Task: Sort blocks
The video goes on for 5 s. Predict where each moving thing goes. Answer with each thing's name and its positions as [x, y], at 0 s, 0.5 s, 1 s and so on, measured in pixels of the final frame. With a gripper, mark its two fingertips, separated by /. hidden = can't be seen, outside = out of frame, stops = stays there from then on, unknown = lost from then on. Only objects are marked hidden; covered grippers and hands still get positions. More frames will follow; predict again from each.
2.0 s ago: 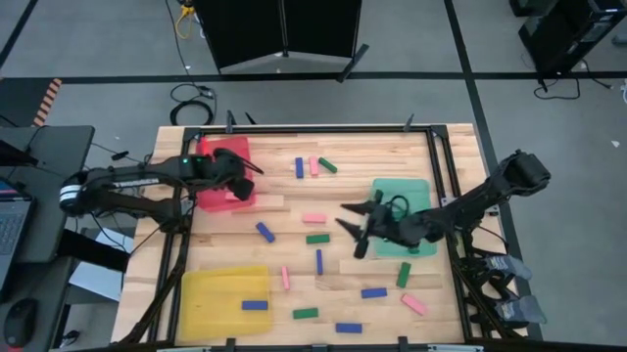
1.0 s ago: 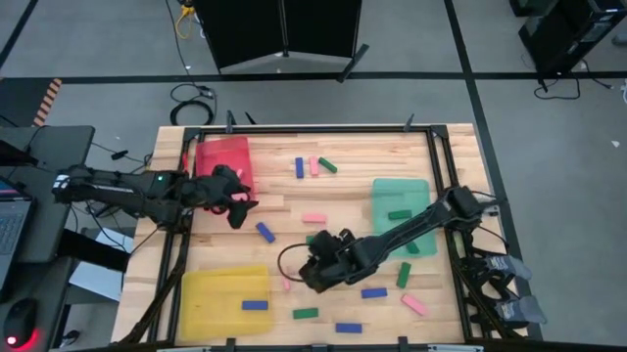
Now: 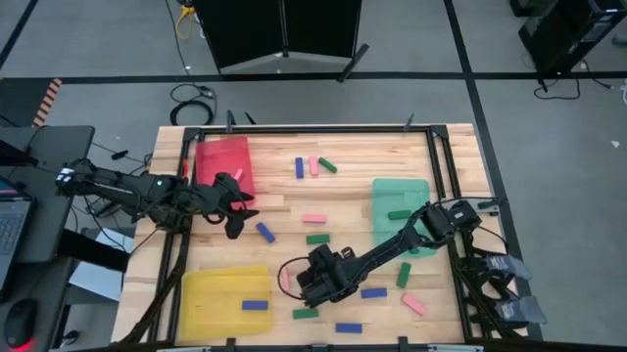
blue block: hidden [265, 282] [250, 287] [250, 290] [250, 285] stops
robot's left gripper: [254, 198]/[259, 212] [254, 199]/[260, 212] [253, 199]/[259, 212] [258, 206]/[263, 220] [274, 221]/[276, 236] [288, 253]/[282, 270] [293, 270]/[283, 284] [291, 272]/[281, 284] [289, 275]/[286, 278] [307, 255]/[305, 259] [256, 180]/[259, 183]
robot's right gripper: [315, 267]/[325, 261] [294, 280]/[296, 276] [248, 293]/[249, 288] [242, 306]/[246, 283] [289, 277]/[295, 255] [332, 249]/[339, 231] [338, 249]/[345, 230] stops

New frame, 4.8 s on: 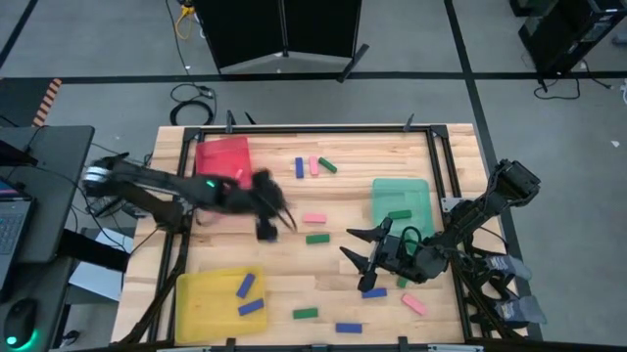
green block: [317, 239] [317, 239] [317, 239] [317, 239] hidden hidden [317, 231] [391, 202] hidden hidden hidden
robot's left gripper: [284, 203]/[285, 207] [227, 171]/[232, 173] [249, 169]/[258, 179] [265, 189]/[268, 201] [267, 203]/[267, 217] [271, 215]/[271, 230] [278, 224]/[280, 239] [270, 226]/[271, 242] [266, 223]/[265, 239] [266, 224]/[261, 239] [265, 228]/[263, 233]
robot's right gripper: [340, 247]/[347, 230] [339, 248]/[346, 231] [322, 255]/[329, 236] [311, 254]/[314, 237] [316, 249]/[318, 233] [317, 246]/[317, 239] [319, 235]/[320, 226] [390, 207]/[396, 202] [408, 211]/[422, 206] [383, 229]/[401, 216] [352, 257]/[361, 238]

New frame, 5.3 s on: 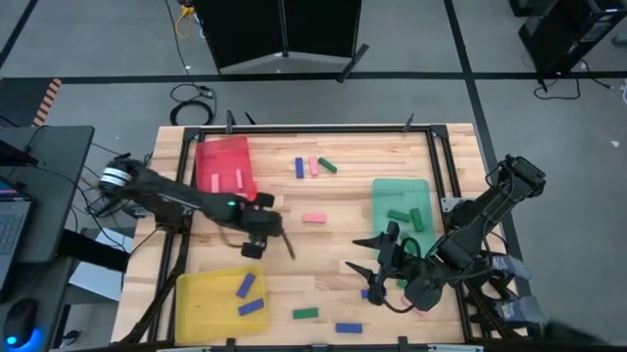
blue block: hidden [229, 295] [225, 310] hidden [222, 315] stops
pink block: [313, 218] [313, 218] [313, 218] [313, 218] hidden [282, 217] [263, 201] [248, 192] [242, 189] stops
robot's left gripper: [271, 226]/[270, 232] [232, 293]/[228, 300] [220, 303]/[218, 320] [252, 316]/[238, 348] [248, 285]/[239, 322] [221, 211]/[229, 241] [217, 196]/[222, 215] [218, 195]/[222, 211] [233, 220]/[236, 237] [283, 250]/[282, 266] [304, 295]/[299, 313]
robot's right gripper: [346, 263]/[353, 242] [346, 254]/[352, 236] [336, 251]/[342, 233] [317, 234]/[322, 218] [316, 229]/[318, 214] [301, 224]/[303, 218] [256, 202]/[258, 196] [234, 184]/[238, 176] [241, 188]/[246, 171] [316, 190]/[323, 174] [352, 205]/[359, 188]

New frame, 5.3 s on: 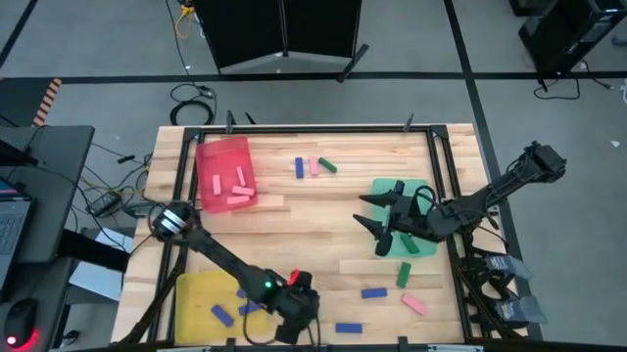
green block: hidden hidden hidden hidden [385, 220] [369, 229] [353, 238] [348, 243] [364, 236] [386, 230] [395, 232]
robot's left gripper: [310, 301]/[305, 324] [308, 302]/[308, 312] [327, 281]/[327, 288] [375, 245]/[375, 252] [385, 217]/[387, 227] [375, 216]/[377, 235] [342, 231]/[344, 249] [339, 231]/[343, 249] [351, 232]/[353, 238] [385, 219]/[387, 226] [393, 218]/[398, 236]
robot's right gripper: [353, 215]/[359, 197] [359, 229]/[362, 211] [365, 233]/[369, 214] [373, 253]/[374, 232] [379, 252]/[380, 230] [382, 254]/[384, 232] stops

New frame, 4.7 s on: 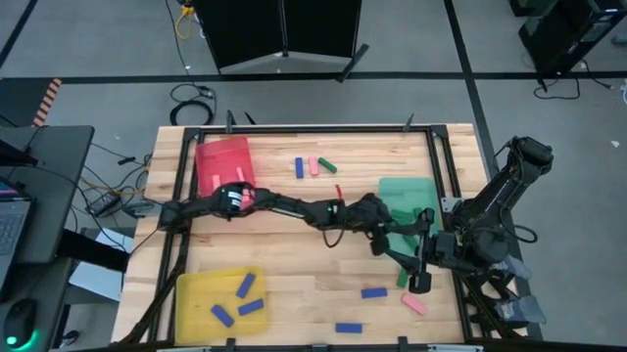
blue block: [373, 292] [373, 292] [373, 292] [373, 292] hidden hidden hidden hidden hidden [241, 296] [241, 297]
robot's left gripper: [394, 223]/[396, 229] [394, 218]/[399, 239] [352, 226]/[352, 227] [297, 218]/[298, 222] [276, 228]/[276, 233] [270, 239]/[270, 243] [267, 248]/[266, 252] [261, 242]/[261, 246] [241, 234]/[240, 239] [242, 228]/[241, 233] [242, 227]/[242, 231]
robot's right gripper: [384, 251]/[387, 229] [387, 256]/[389, 234] [383, 278]/[382, 255] [363, 306]/[361, 287] [372, 305]/[371, 288] [372, 302]/[372, 286] [370, 297]/[370, 286] [326, 284]/[326, 276] [271, 271]/[271, 263] [235, 299]/[235, 290] [236, 298]/[235, 274]

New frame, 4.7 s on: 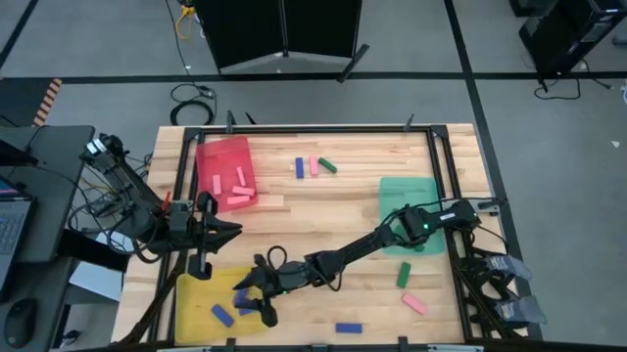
robot's left gripper: [242, 226]/[242, 231] [243, 228]/[242, 232] [248, 188]/[251, 192] [285, 175]/[289, 179] [296, 157]/[303, 161] [299, 154]/[311, 159] [291, 158]/[304, 162] [293, 166]/[306, 170] [297, 170]/[304, 173] [301, 166]/[306, 169] [280, 195]/[284, 201]
robot's right gripper: [234, 306]/[232, 289] [253, 274]/[255, 252] [327, 215]/[335, 200] [352, 207]/[360, 193] [355, 211]/[363, 196] stops

